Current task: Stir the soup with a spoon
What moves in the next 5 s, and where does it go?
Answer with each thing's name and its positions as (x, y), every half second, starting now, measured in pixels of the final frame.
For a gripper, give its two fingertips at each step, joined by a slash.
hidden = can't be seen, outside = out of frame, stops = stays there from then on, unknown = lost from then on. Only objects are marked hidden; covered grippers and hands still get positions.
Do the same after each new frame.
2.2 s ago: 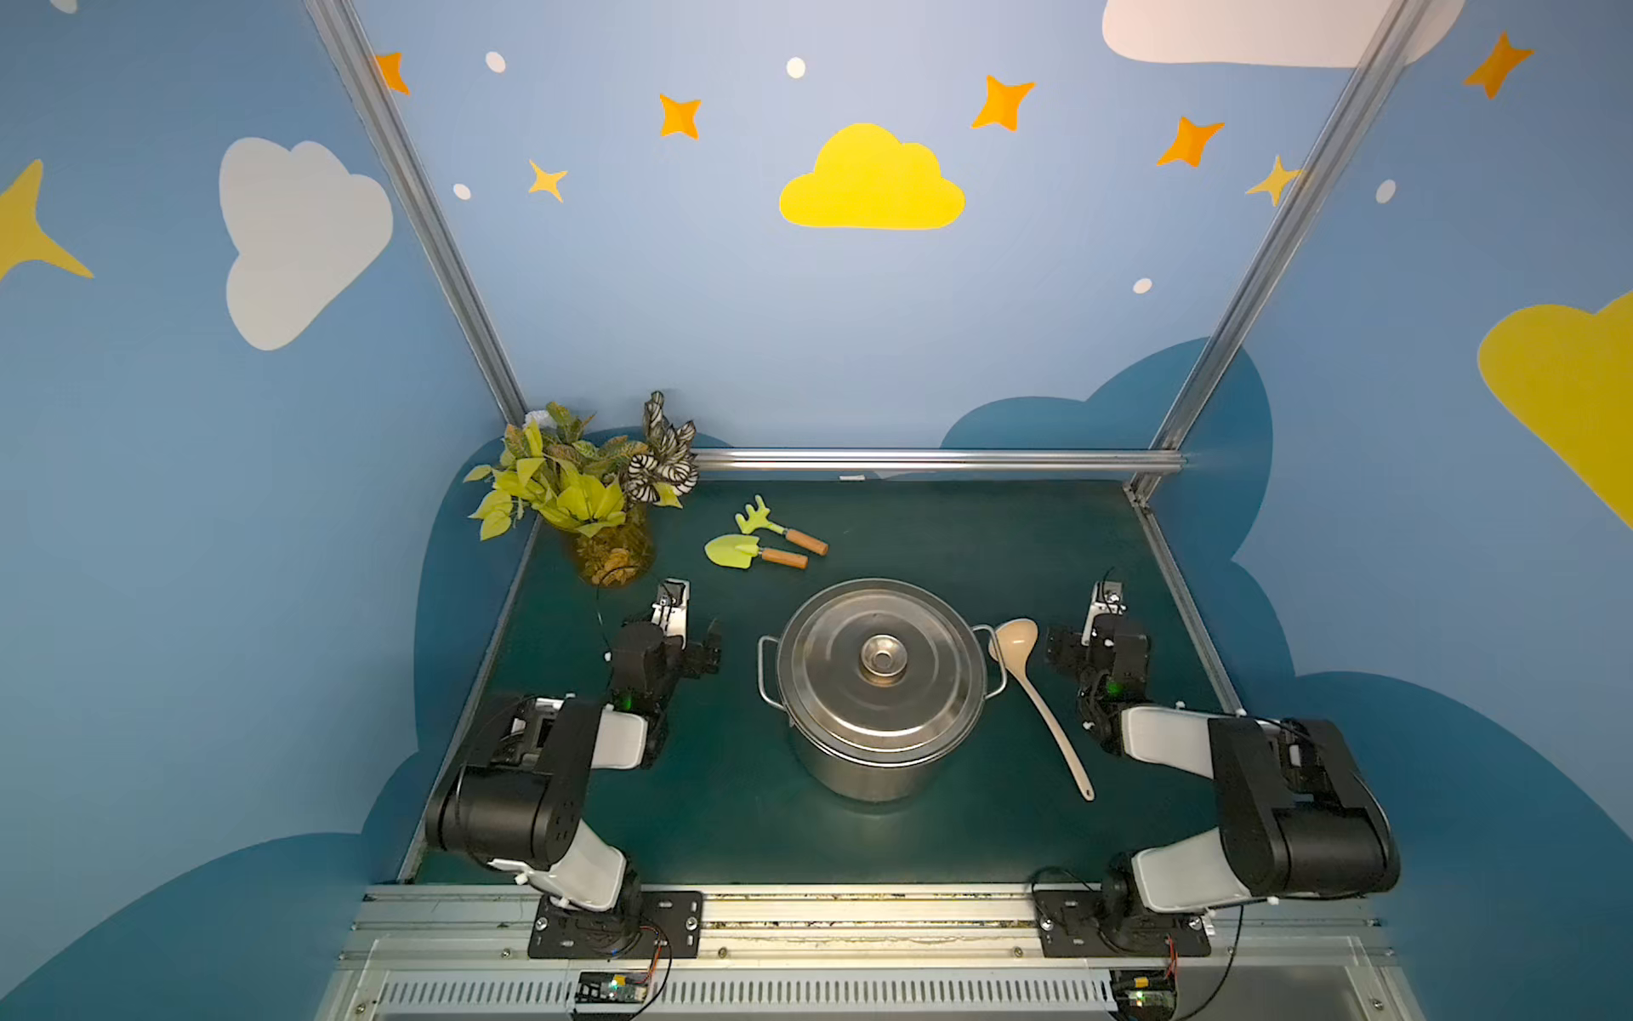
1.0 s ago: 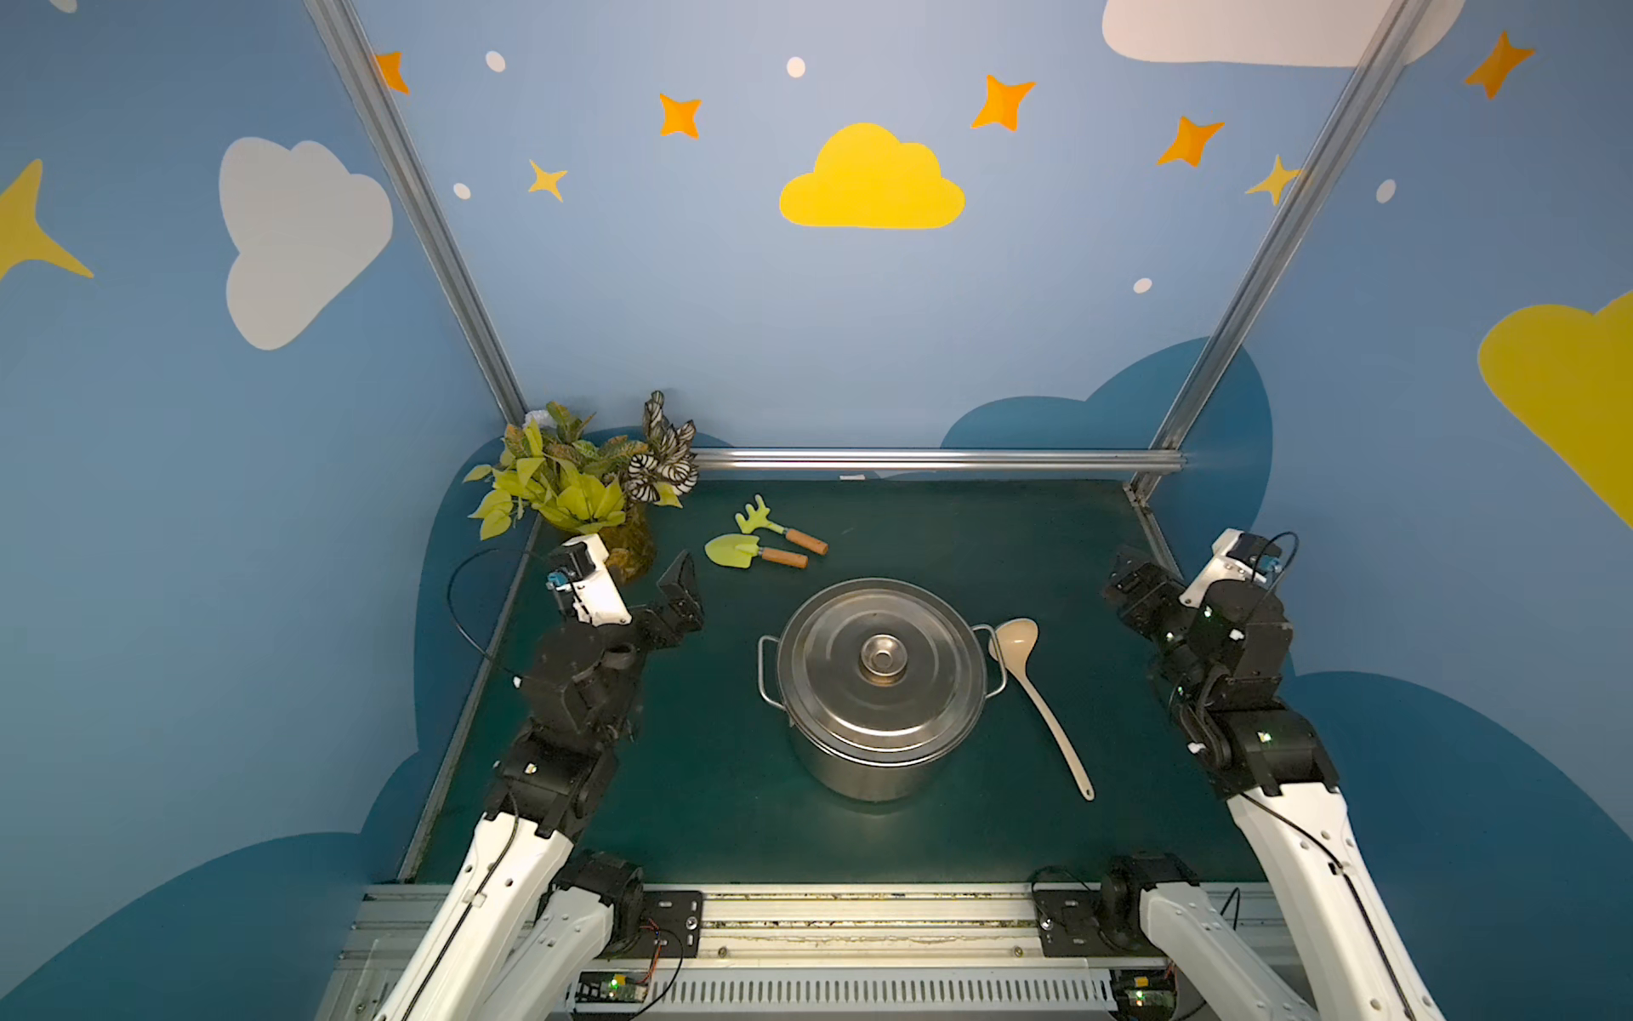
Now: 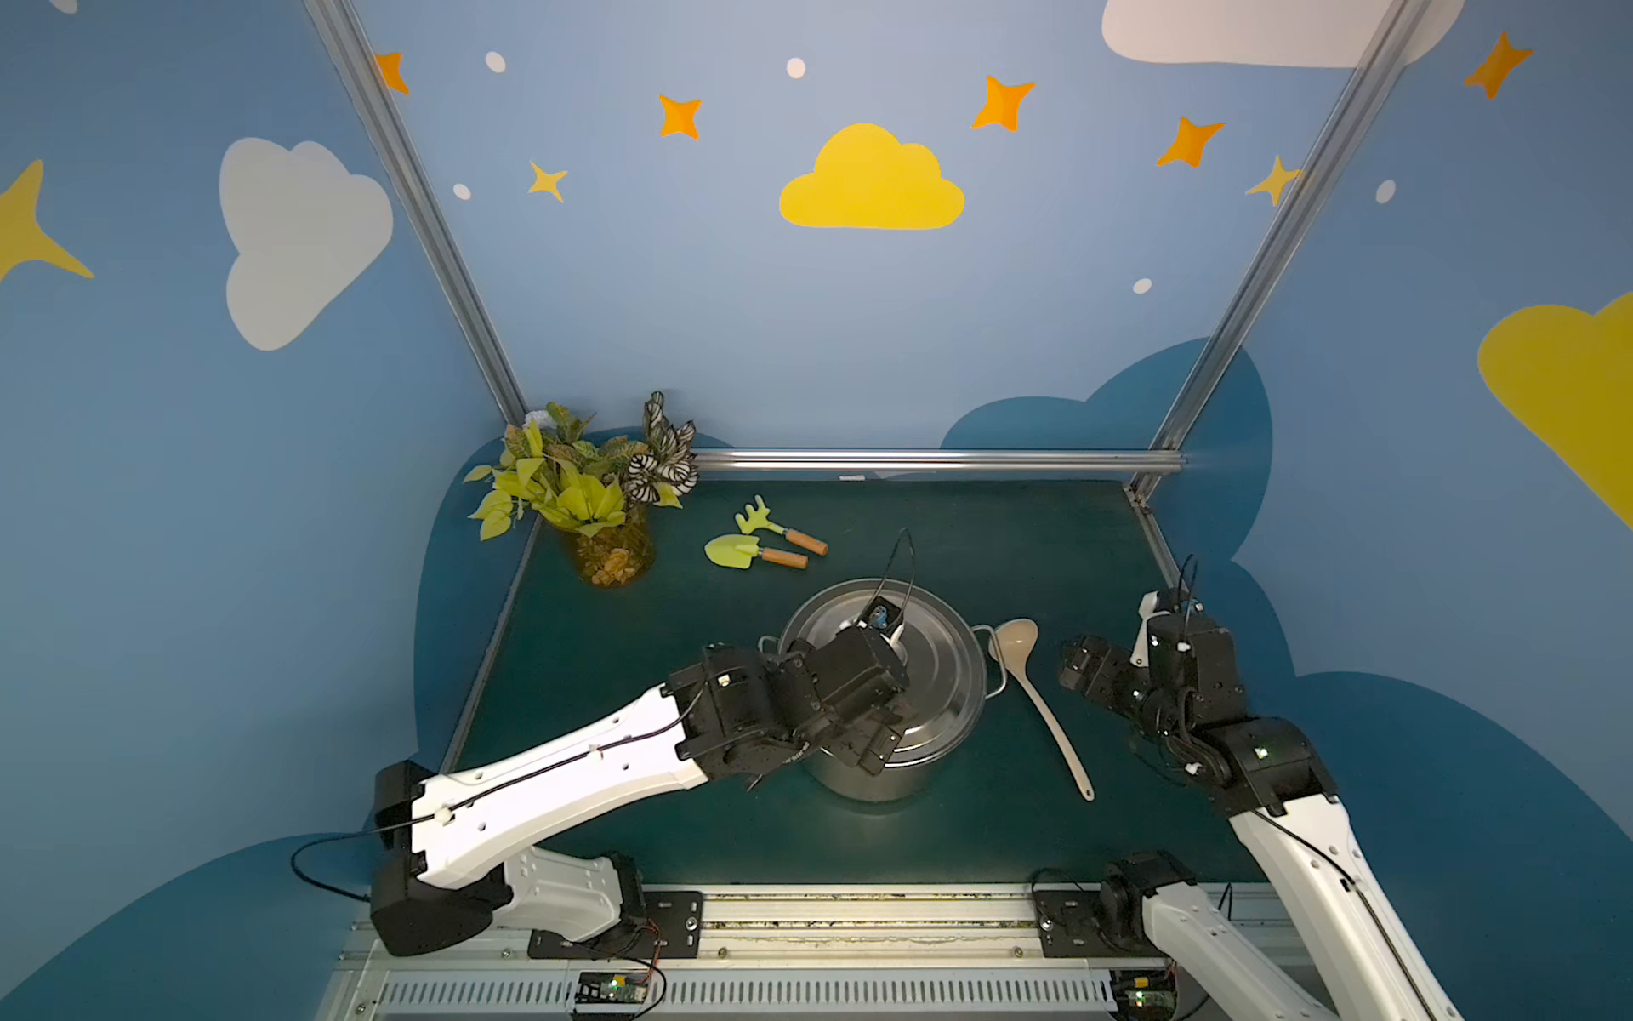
steel pot lid: (880, 666) (880, 666) (880, 666) (880, 664) (880, 662) (879, 661) (883, 665) (883, 664) (883, 664) (875, 646) (780, 633)
left gripper: (898, 735)/(875, 763) (911, 687)/(875, 707) (904, 678)/(873, 691) (896, 670)/(873, 680) (889, 665)/(873, 673) (889, 659)/(868, 669) (901, 659)/(869, 673) (897, 661)/(870, 670) (890, 661)/(875, 669) (880, 641)/(866, 649) (784, 622)/(770, 631)

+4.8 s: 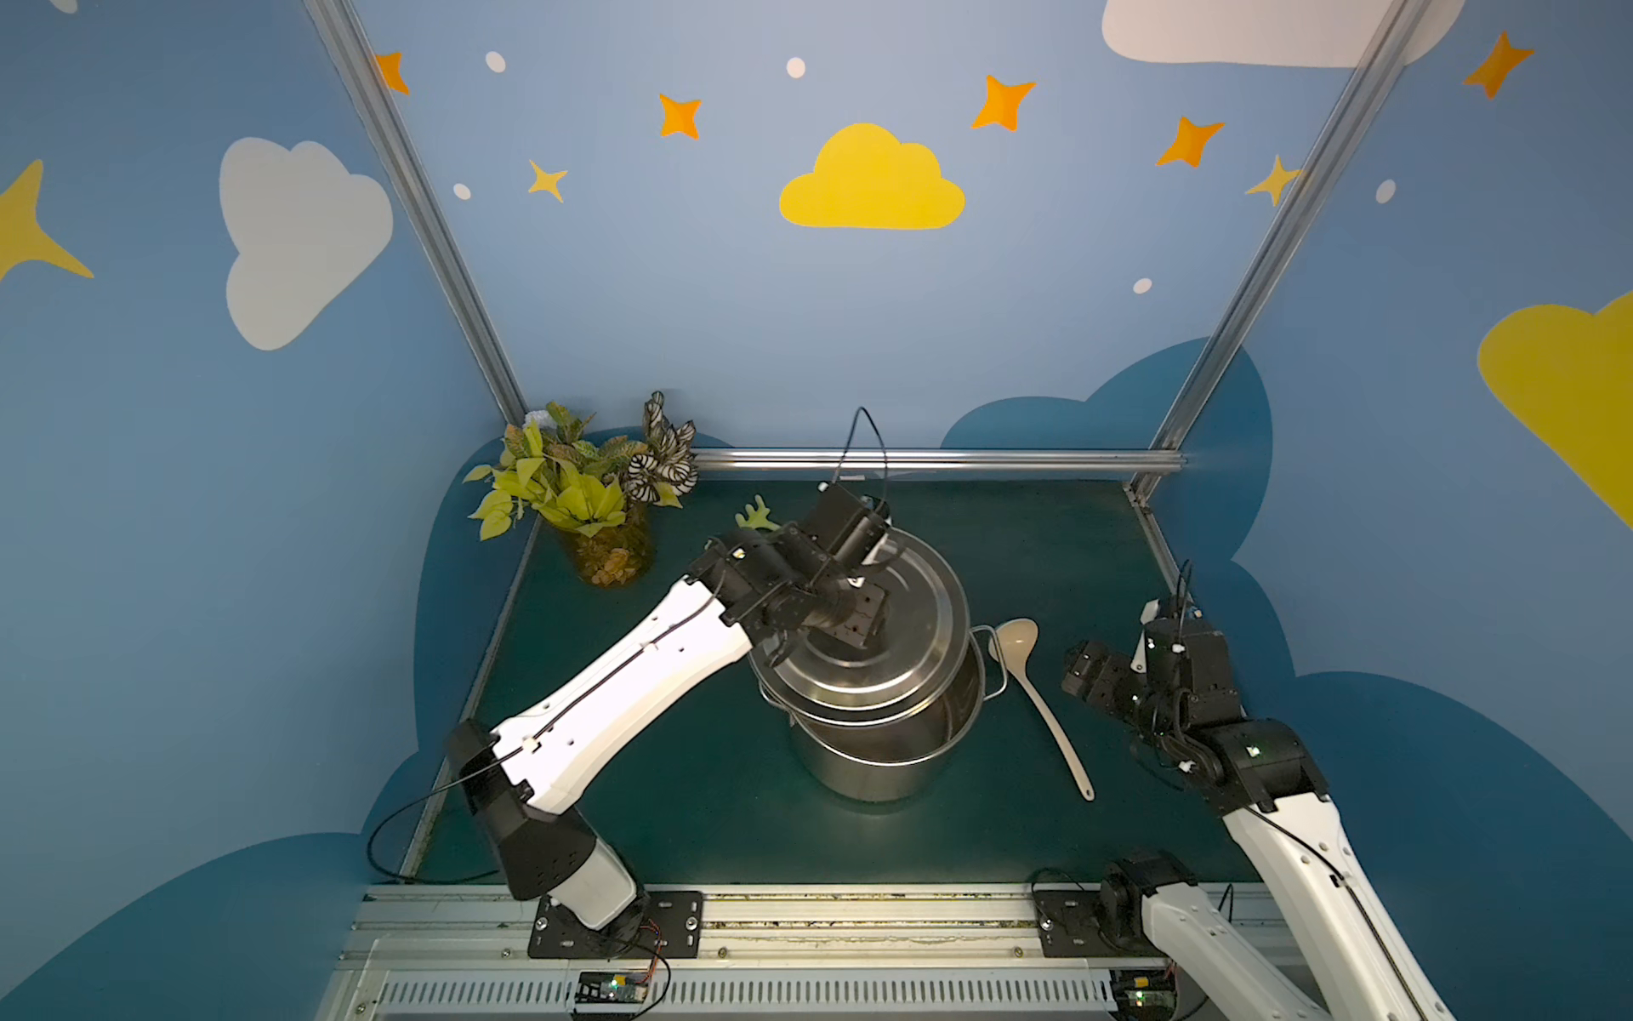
steel pot lid: (862, 620) (658, 651) (651, 694) stops
beige ladle: (1036, 692) (1036, 692) (1036, 692) (1037, 691) (1040, 690) (1061, 677) (1058, 604) (995, 553) (975, 541) stops
left gripper: (865, 610)/(852, 620) (663, 641)/(648, 646) (659, 689)/(641, 691) (667, 691)/(646, 697) (685, 672)/(656, 691) (715, 648)/(701, 683) (826, 674)/(804, 716) (931, 687)/(907, 734) (957, 676)/(939, 718) (948, 664)/(938, 689) (938, 656)/(933, 669)
right gripper: (1074, 646)/(1061, 679) (1079, 659)/(1061, 694) (1055, 694)/(1042, 725) (1048, 714)/(1040, 739) (1046, 719)/(1043, 734) (1052, 708)/(1048, 720) (1044, 653)/(1039, 666) (978, 622)/(973, 634) (953, 613)/(948, 626) stops

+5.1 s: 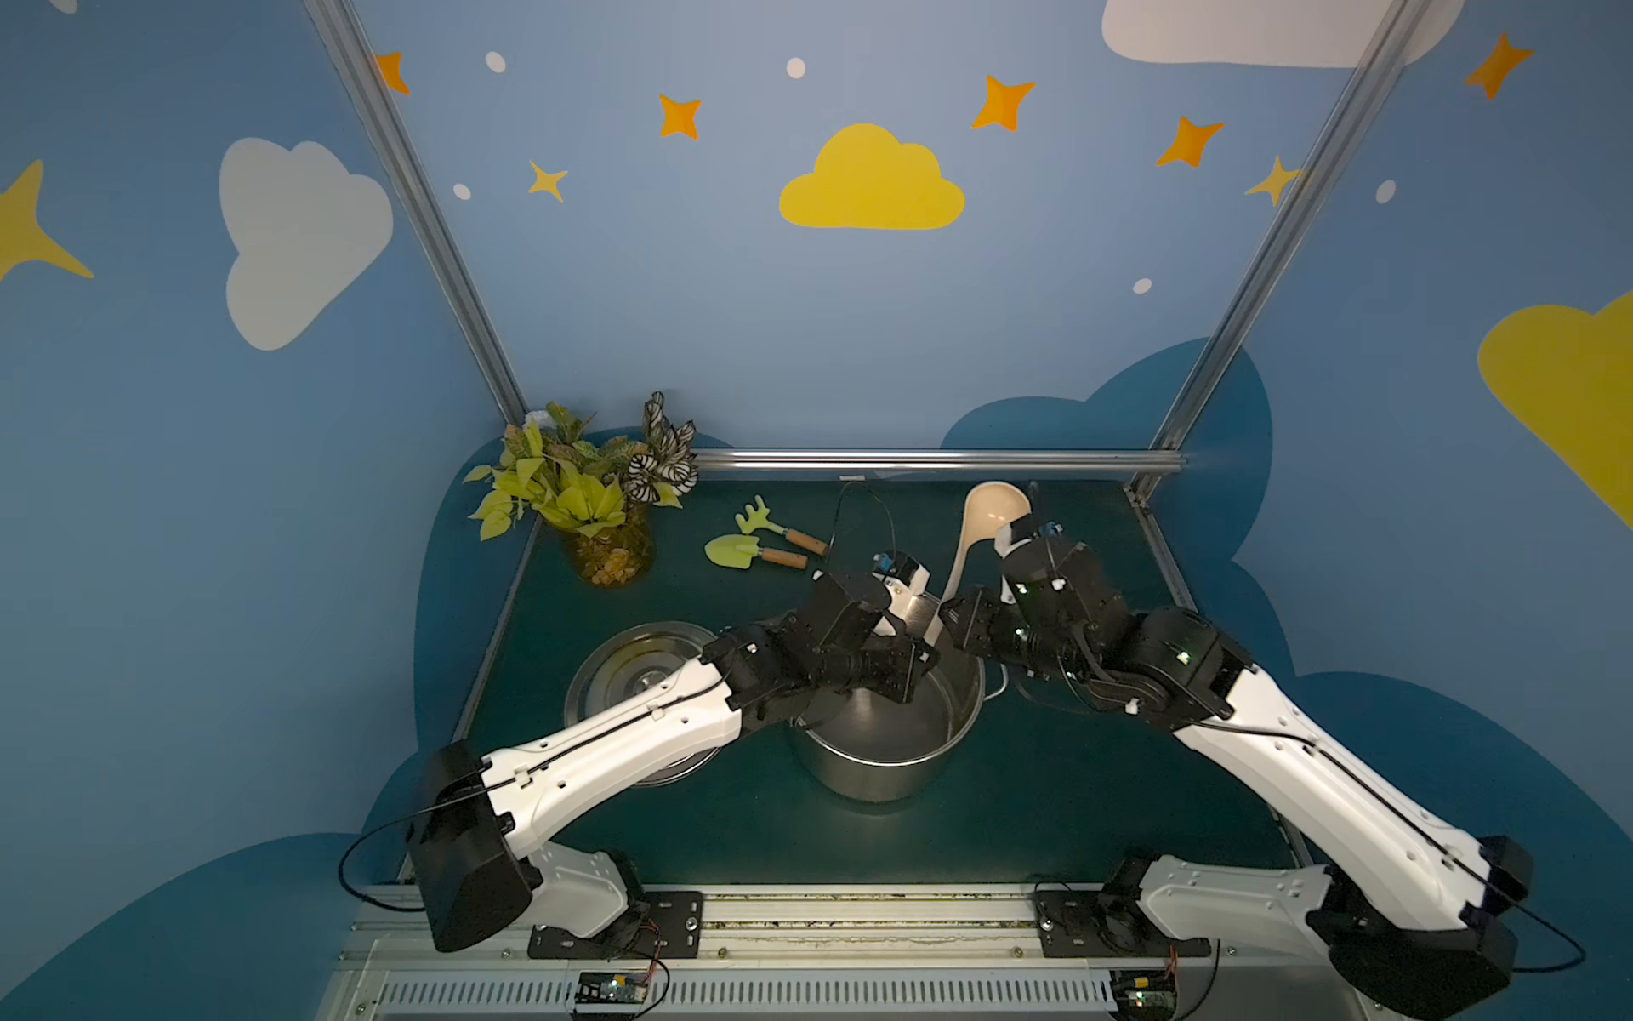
beige ladle: (970, 556) (970, 564) (979, 552) (980, 539) (969, 543) (941, 548) (880, 545) (851, 547) (849, 539) (879, 539) (961, 524)
left gripper: (936, 653)/(931, 666) (933, 646)/(930, 659) (940, 645)/(935, 661) (950, 642)/(943, 667) (970, 638)/(962, 662) (963, 633)/(956, 650) (922, 621)/(917, 633) (905, 612)/(903, 622) (900, 600)/(900, 611) (888, 600)/(888, 618) (816, 605)/(816, 626)
right gripper: (952, 600)/(942, 625) (971, 599)/(964, 633) (949, 591)/(944, 617) (954, 575)/(950, 595) (951, 578)/(948, 597) (940, 588)/(940, 613) (947, 620)/(953, 643) (903, 646)/(911, 667) (877, 638)/(884, 653) (905, 634)/(908, 645) (996, 617)/(999, 633)

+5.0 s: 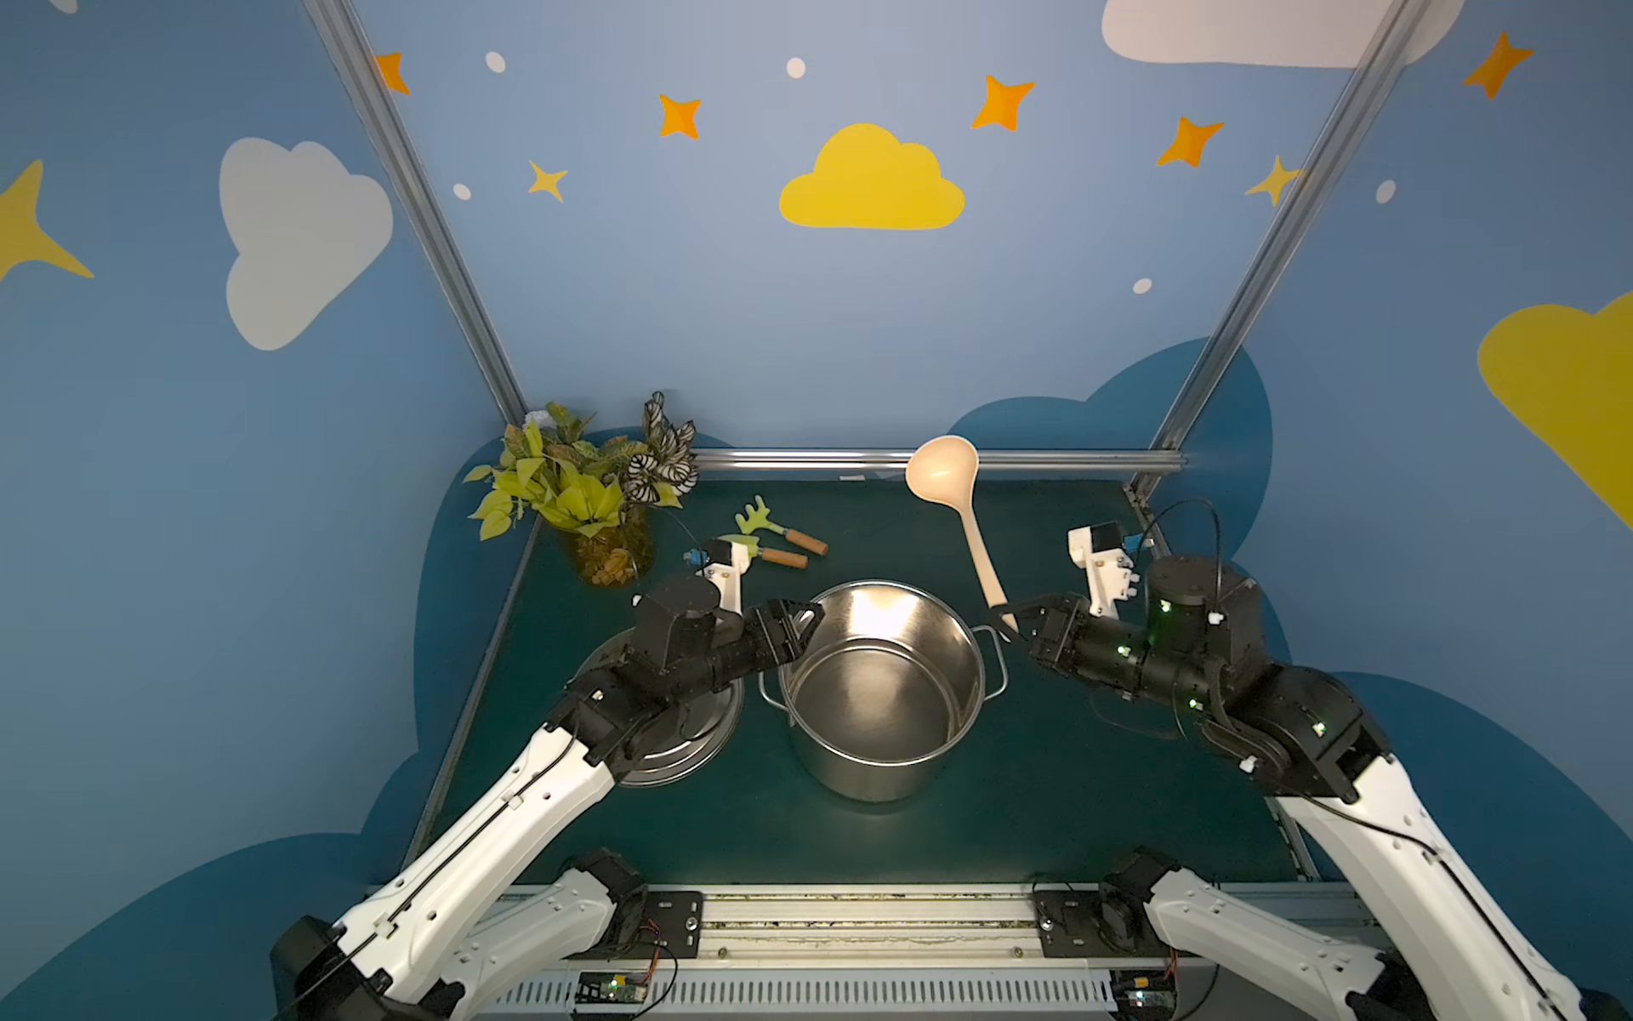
beige ladle: (964, 516) (918, 624) (906, 650) (876, 653) (888, 691) (896, 667) (866, 705) (888, 695) (875, 680) (902, 712) (910, 671)
left gripper: (819, 602)/(819, 623) (779, 642)/(775, 671) (771, 654)/(768, 685) (770, 659)/(768, 676) (768, 663)/(768, 673) stops
right gripper: (998, 613)/(1000, 628) (981, 676)/(978, 688) (966, 684)/(961, 694) (927, 675)/(924, 685) (932, 706)/(929, 716) (941, 679)/(938, 689) (918, 714)/(915, 724) (933, 703)/(932, 715) (915, 684)/(914, 696) (944, 725)/(941, 735) (944, 679)/(942, 689)

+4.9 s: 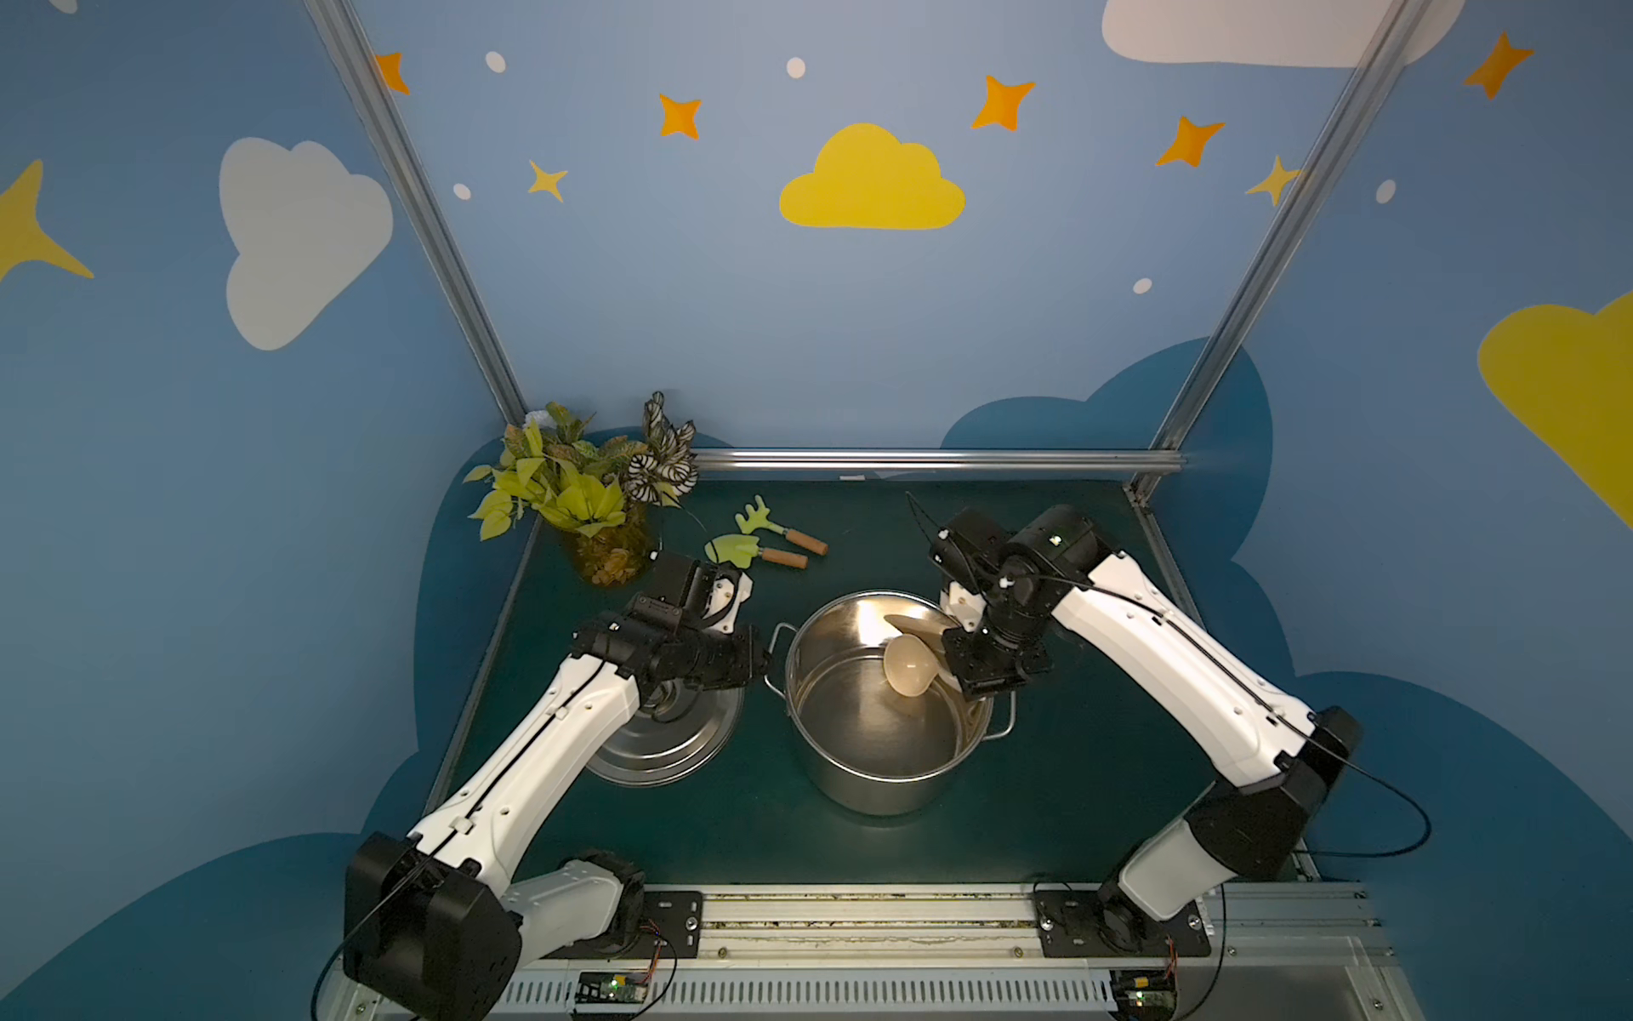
beige ladle: (926, 671) (878, 685) (898, 728) (925, 696) (870, 669) (871, 720) (920, 713) (908, 664) (850, 692) (896, 737) (937, 691)
right gripper: (962, 684)/(959, 694) (911, 685)/(910, 695) (936, 735)/(933, 746) (961, 699)/(959, 710) (898, 661)/(898, 671) (909, 716)/(908, 727) (957, 716)/(956, 726) (936, 659)/(936, 669) (883, 679)/(883, 689) (932, 732)/(932, 743) (967, 683)/(968, 693)

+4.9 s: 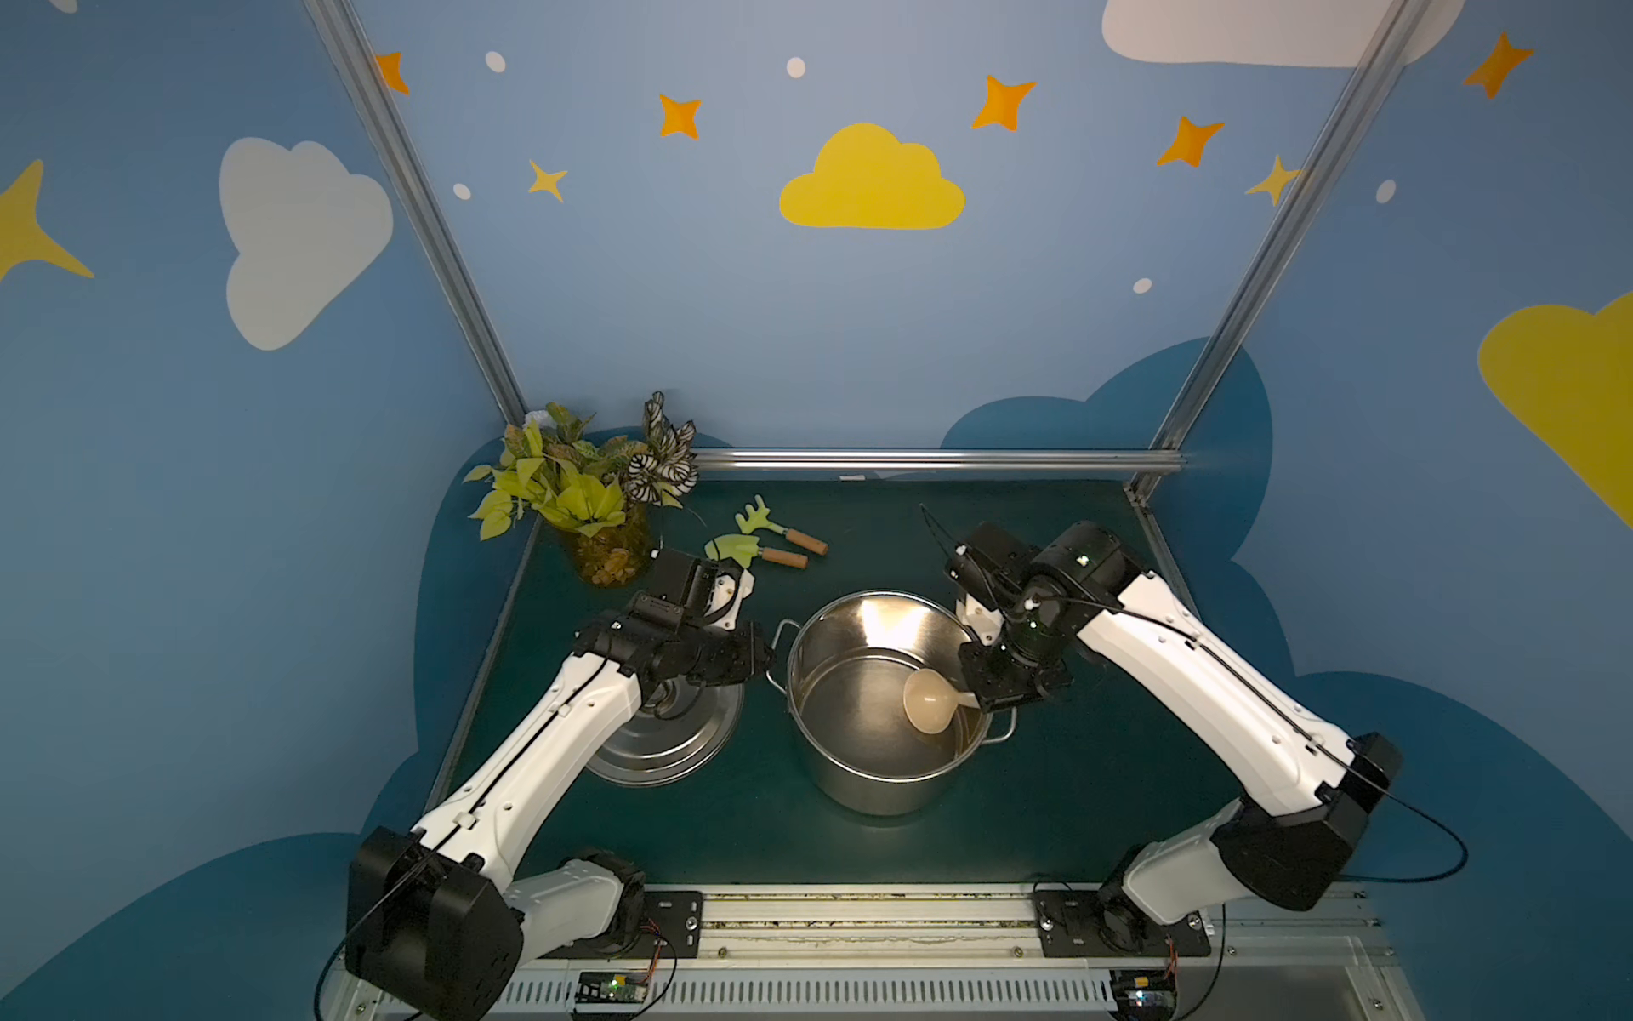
beige ladle: (949, 699) (890, 656) (842, 710) (902, 732) (924, 694) (865, 675) (902, 721) (949, 720) (913, 666) (854, 707) (905, 731)
right gripper: (980, 694)/(980, 704) (919, 638)/(921, 648) (867, 684)/(870, 694) (940, 718)/(943, 728) (959, 672)/(961, 682) (896, 650)/(898, 661) (936, 704)/(938, 714) (982, 704)/(985, 715) (939, 643)/(944, 654) (879, 684)/(882, 694) (943, 714)/(946, 724)

